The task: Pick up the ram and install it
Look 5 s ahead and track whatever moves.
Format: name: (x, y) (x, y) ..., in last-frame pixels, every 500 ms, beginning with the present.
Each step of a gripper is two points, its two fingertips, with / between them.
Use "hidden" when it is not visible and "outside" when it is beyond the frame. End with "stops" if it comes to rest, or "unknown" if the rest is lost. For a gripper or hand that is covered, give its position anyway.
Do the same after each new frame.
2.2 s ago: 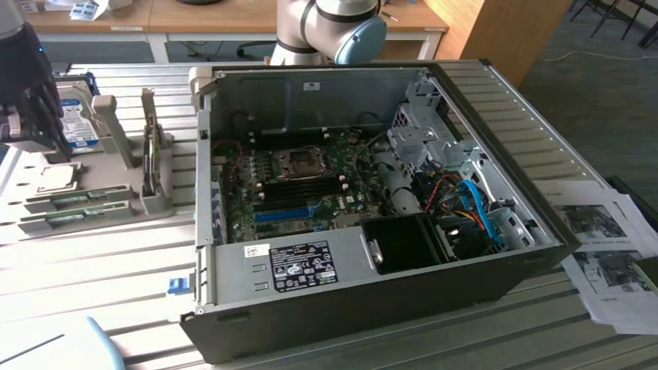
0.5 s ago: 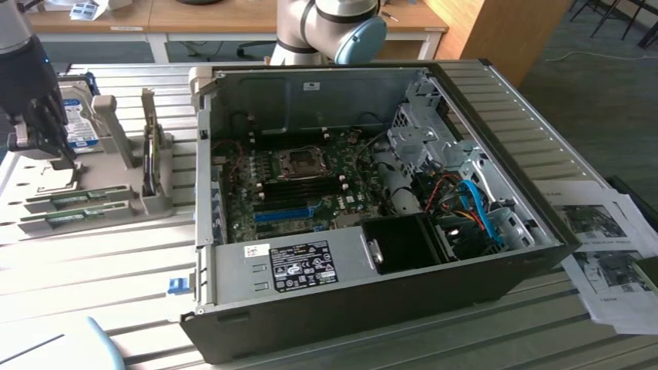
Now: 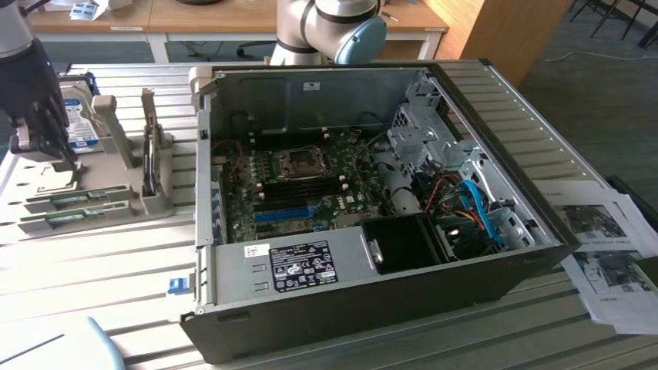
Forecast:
black robot gripper: (64, 171)/(68, 164) (65, 173)/(69, 167) (67, 175)/(71, 169) (68, 177)/(72, 171) (69, 178)/(73, 172) (70, 180)/(74, 174) (71, 182)/(75, 175) stops

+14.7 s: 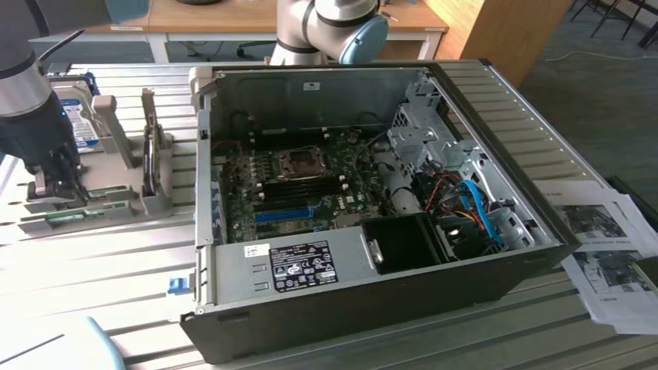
black robot gripper: (77, 207)/(81, 200) (79, 208)/(83, 201) (81, 209)/(85, 202) (83, 210)/(87, 203) (84, 211)/(88, 205) (85, 212)/(89, 206) stops

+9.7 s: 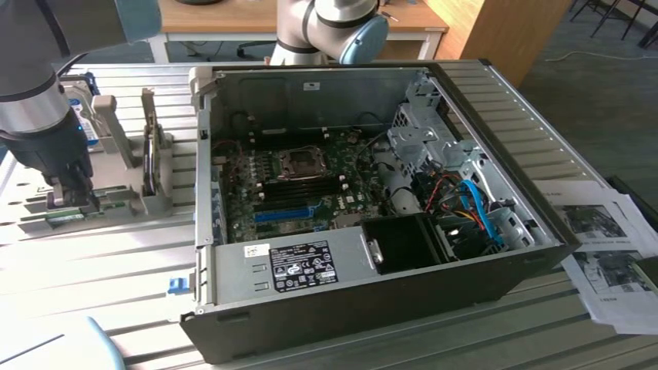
green RAM stick: (75, 215) (75, 215) (75, 215) (75, 214) (74, 212) (73, 210) (72, 208) (70, 206) (68, 204) (65, 203) (63, 201)
black robot gripper: (89, 213)/(90, 210) (89, 213)/(90, 210) (89, 213)/(90, 210) (89, 211)/(90, 208) (88, 210)/(89, 207) (87, 208)/(88, 205) (85, 207)/(87, 204) (84, 205)/(85, 202) (83, 203)/(84, 200) (81, 201)/(83, 198) (79, 199)/(80, 196)

